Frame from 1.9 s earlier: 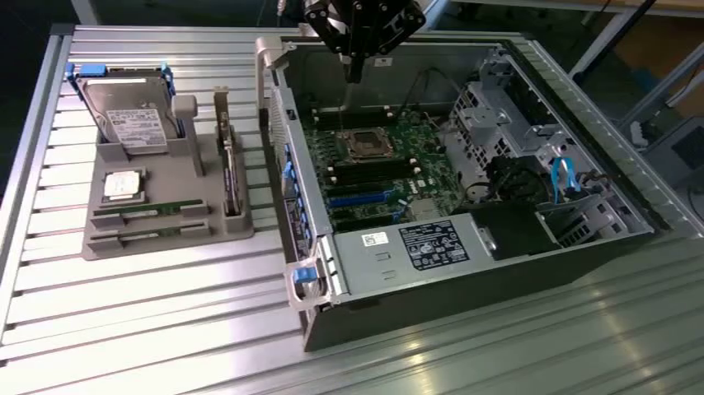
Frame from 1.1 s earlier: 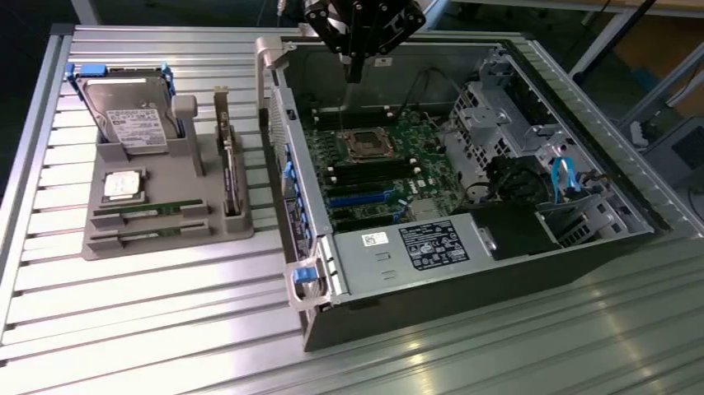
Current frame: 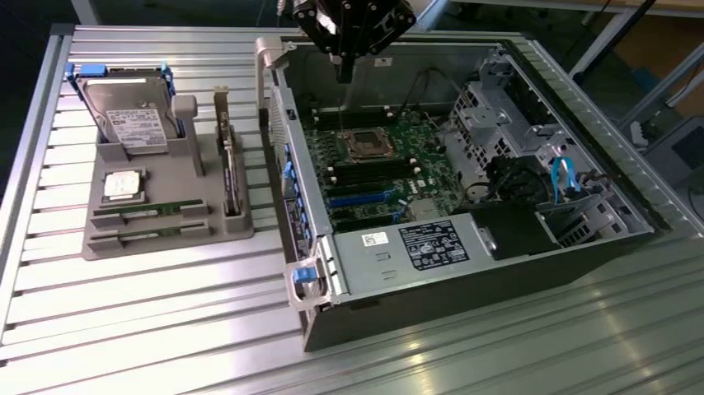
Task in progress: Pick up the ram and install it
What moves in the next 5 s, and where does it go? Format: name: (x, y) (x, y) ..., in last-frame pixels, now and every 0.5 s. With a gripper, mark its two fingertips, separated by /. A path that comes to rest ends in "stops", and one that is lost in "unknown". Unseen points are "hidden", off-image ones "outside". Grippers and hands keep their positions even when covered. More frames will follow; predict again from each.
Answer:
gripper: (313, 89)/(312, 89) (296, 89)/(296, 89) (277, 90)/(277, 90) (257, 91)/(257, 91) (241, 91)/(241, 91) (221, 92)/(221, 92) (203, 93)/(202, 93) (185, 94)/(185, 94) (158, 95)/(158, 95) (138, 96)/(138, 96) (116, 97)/(116, 97)

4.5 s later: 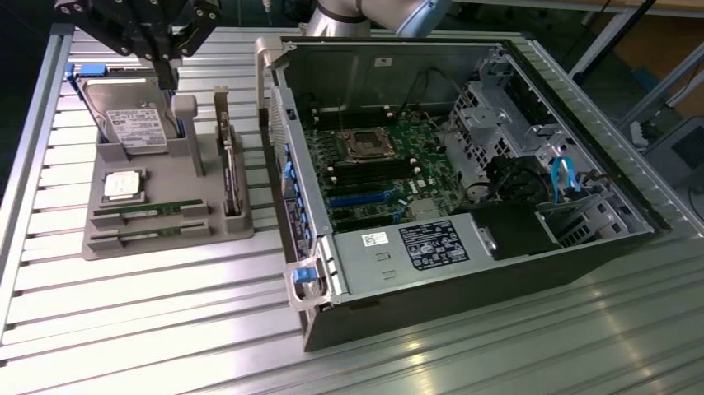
gripper: (138, 96)/(138, 96) (116, 97)/(116, 97) (102, 97)/(102, 97) (88, 98)/(88, 98) stops

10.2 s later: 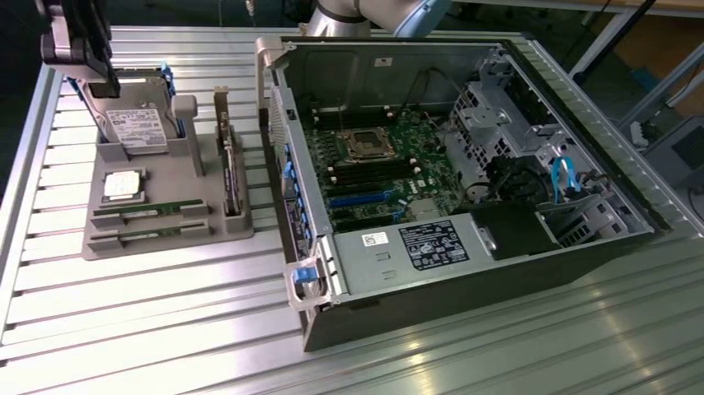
gripper: (76, 106)/(76, 106) (76, 106)/(76, 106) (76, 104)/(75, 109) (77, 99)/(74, 113) (81, 106)/(79, 120) (86, 116)/(84, 130) (90, 122)/(88, 136) (93, 128)/(91, 142) (97, 135)/(95, 149) (100, 140)/(98, 153) (103, 146)/(102, 160)

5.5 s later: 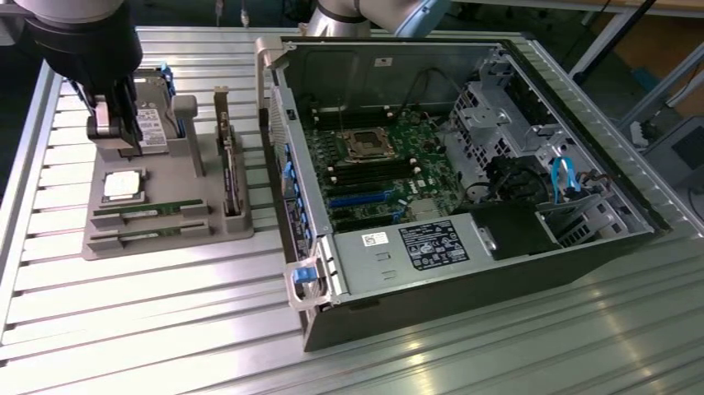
gripper: (106, 151)/(105, 165) (109, 156)/(108, 170) (111, 160)/(109, 173) (113, 164)/(112, 177) (115, 167)/(114, 180) (115, 169)/(114, 182) (115, 171)/(114, 184) (115, 177)/(114, 190) (114, 184)/(113, 198) (112, 191)/(111, 205) (111, 198)/(110, 212)

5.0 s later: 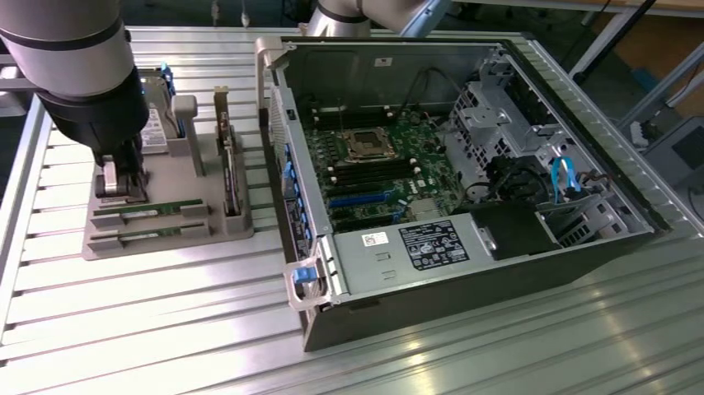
gripper: (111, 198)/(110, 212) (110, 204)/(109, 218) (109, 208)/(108, 223) (110, 209)/(109, 224) (112, 212)/(110, 227) (114, 216)/(113, 231) (117, 220)/(116, 234) (119, 223)/(118, 238) stops

